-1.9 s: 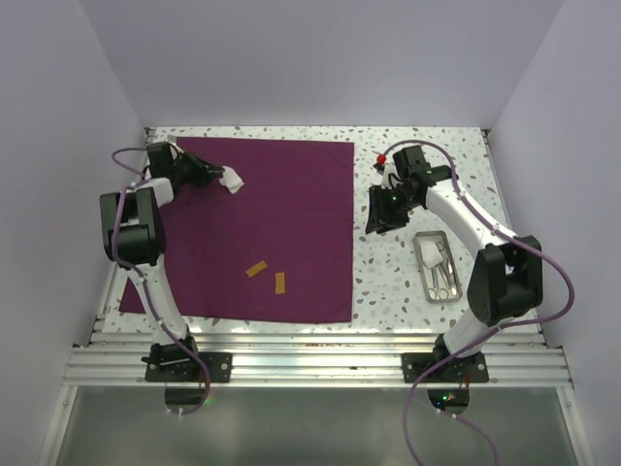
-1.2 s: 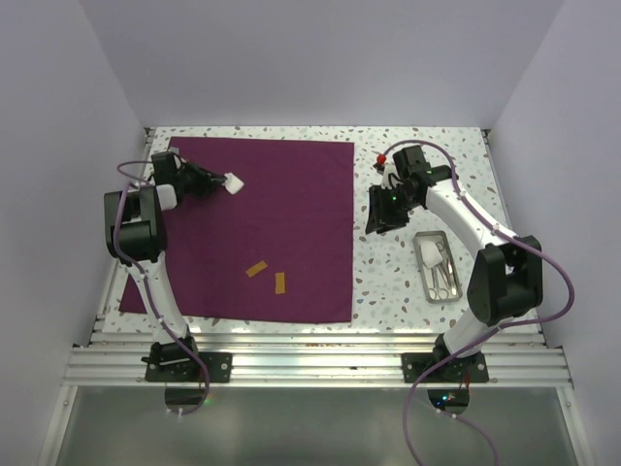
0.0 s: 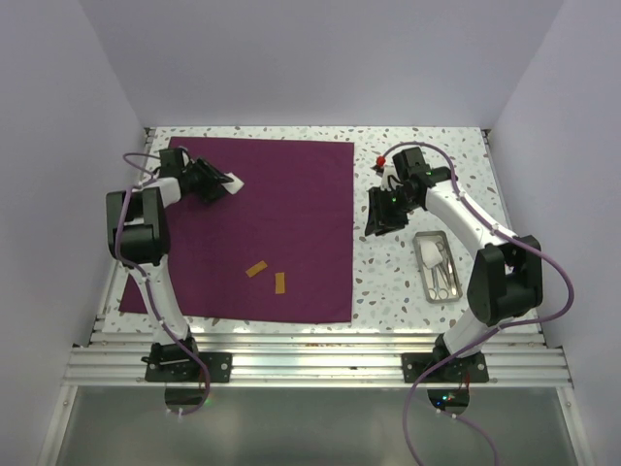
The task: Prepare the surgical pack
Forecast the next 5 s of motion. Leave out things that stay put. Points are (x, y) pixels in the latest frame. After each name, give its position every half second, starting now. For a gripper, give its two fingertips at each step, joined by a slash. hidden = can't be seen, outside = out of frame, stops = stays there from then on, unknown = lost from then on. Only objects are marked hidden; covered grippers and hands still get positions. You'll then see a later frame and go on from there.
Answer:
white gauze pad: (232, 183) (232, 183) (232, 182) (237, 181) (259, 188) (260, 230) (259, 242) (261, 246) (349, 229) (402, 243) (433, 254)
robot's left gripper: (226, 191)/(232, 181) (227, 186)/(233, 176) (230, 182)/(232, 179) (231, 180)/(231, 180) (261, 187)/(261, 187) (259, 228)/(259, 228) (257, 239)/(257, 239) (260, 244)/(262, 244) (241, 247)/(260, 241) (232, 251)/(253, 248) (232, 250)/(253, 246)
robot's right gripper: (367, 233)/(375, 233) (367, 234)/(375, 234) (367, 234)/(375, 234) (358, 231)/(369, 231) (320, 219)/(331, 220) (273, 228)/(284, 231) (258, 242)/(266, 244) (261, 239)/(261, 239) (342, 223)/(342, 223) (428, 243)/(428, 243) (427, 249)/(427, 249)

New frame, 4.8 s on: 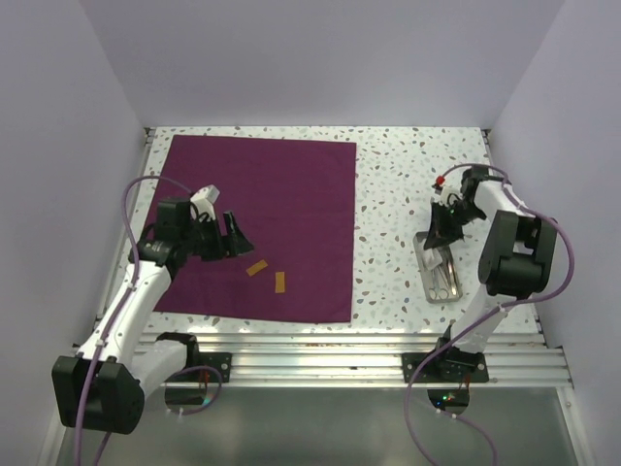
robot's left gripper: (232, 251)/(253, 247) (231, 249)/(252, 245) (232, 250)/(252, 245) (233, 259)/(248, 254) (246, 251)/(257, 250) (250, 255)/(269, 261) (249, 252)/(267, 259) (251, 262)/(267, 269) (250, 264)/(266, 271) (251, 265)/(261, 269) (251, 265)/(260, 269)
robot's right gripper: (426, 248)/(426, 248) (432, 252)/(433, 253) (433, 243)/(443, 246) (414, 241)/(424, 241) (377, 238)/(387, 237) (365, 244)/(375, 242) stops

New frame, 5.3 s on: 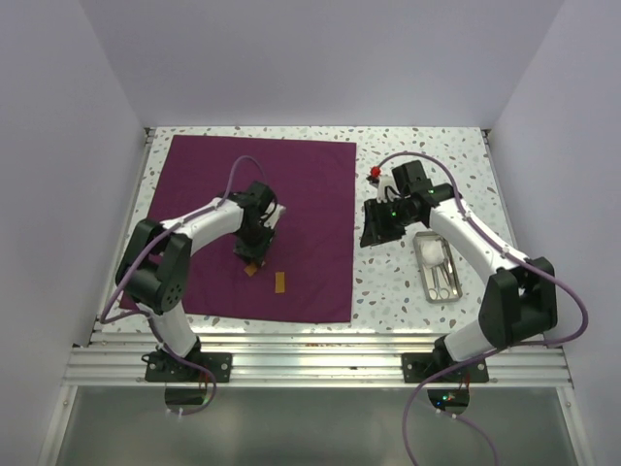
orange bandage strip: (254, 267) (254, 267) (254, 267) (254, 267) (254, 264) (254, 258) (261, 250) (267, 249) (269, 251) stops
robot's left gripper: (251, 263)/(260, 266) (248, 257)/(263, 262) (248, 261)/(263, 267) (250, 264)/(262, 269) (252, 265)/(258, 267) (254, 258)/(259, 260) (260, 248)/(265, 250) (268, 246)/(273, 249) (268, 250)/(273, 252) (268, 251)/(272, 253) (263, 251)/(275, 257)
robot's right gripper: (361, 245)/(369, 243) (349, 245)/(357, 245) (349, 245)/(357, 245) (349, 245)/(357, 245) (349, 245)/(357, 245) (347, 248)/(354, 247) (325, 235)/(334, 240) (283, 229)/(293, 236) (274, 241)/(284, 248) (272, 247)/(276, 250) (273, 250)/(273, 250)

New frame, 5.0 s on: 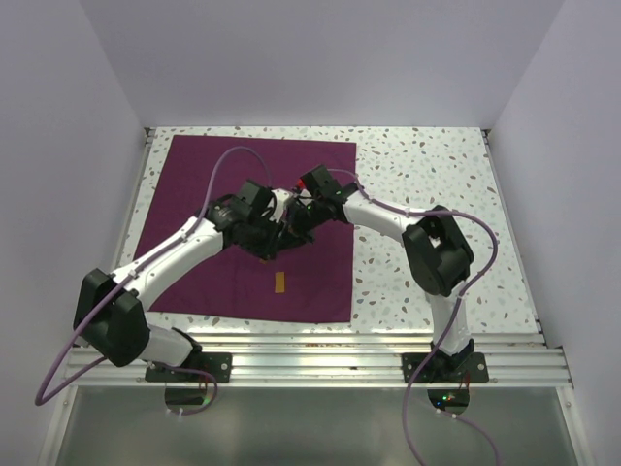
orange bandage strip: (269, 254) (318, 260) (410, 259) (432, 272) (437, 278) stops
robot's left gripper: (263, 251)/(275, 257) (246, 242)/(270, 247) (267, 253)/(285, 255) (271, 248)/(289, 251) (270, 255)/(287, 256) (274, 265)/(285, 266) (274, 278)/(286, 278) (272, 279)/(286, 279) (274, 281)/(286, 280) (277, 280)/(284, 280) (276, 278)/(281, 278)
robot's right gripper: (273, 250)/(273, 250) (323, 254)/(323, 254) (421, 260)/(421, 260) (439, 268)/(439, 268) (441, 265)/(450, 275) (415, 230)/(428, 236) (381, 243)/(394, 247) (369, 247)/(381, 249) (369, 247)/(381, 249) (369, 247)/(380, 249) (363, 247)/(374, 248)

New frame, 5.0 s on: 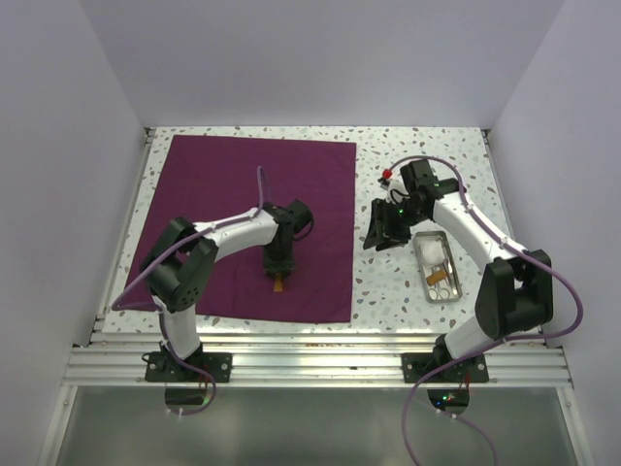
orange bandage strip: (278, 282) (278, 268) (278, 274) (282, 280) (286, 286) stops
robot's left gripper: (276, 279)/(281, 279) (279, 264)/(283, 265) (279, 267)/(283, 268) (278, 274)/(281, 274) (272, 283)/(277, 283) (274, 285)/(286, 283) (281, 279)/(295, 278) (281, 284)/(292, 284) (281, 286)/(291, 286) stops
robot's right gripper: (364, 247)/(375, 248) (344, 247)/(354, 250) (302, 246)/(311, 252) (284, 251)/(293, 256) (311, 258)/(320, 261) (315, 267)/(324, 269) (323, 264)/(332, 266) (328, 267)/(337, 269) stops

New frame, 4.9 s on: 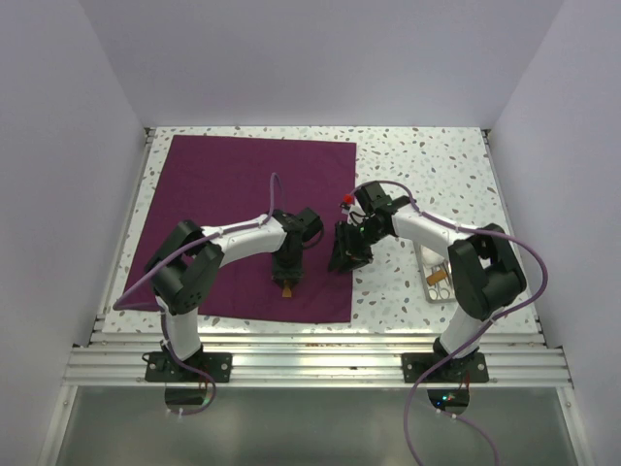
orange bandage strip: (287, 286) (288, 283) (294, 250) (299, 225) (301, 216) (301, 215) (306, 215) (406, 230) (434, 251) (434, 263) (433, 274)
robot's left gripper: (285, 286)/(291, 287) (286, 282)/(291, 282) (290, 249)/(295, 249) (302, 223)/(306, 221) (302, 215)/(305, 211) (302, 215)/(306, 211) (290, 220)/(309, 201) (270, 222)/(293, 213) (269, 223)/(290, 218) (272, 225)/(292, 220) (273, 227)/(292, 222)
robot's right gripper: (329, 269)/(338, 271) (329, 269)/(338, 271) (323, 261)/(332, 264) (312, 229)/(323, 231) (306, 218)/(317, 219) (303, 219)/(307, 220) (304, 220)/(304, 220) (399, 228)/(399, 228) (432, 262)/(432, 262) (435, 271)/(445, 280) (453, 251)/(462, 257)

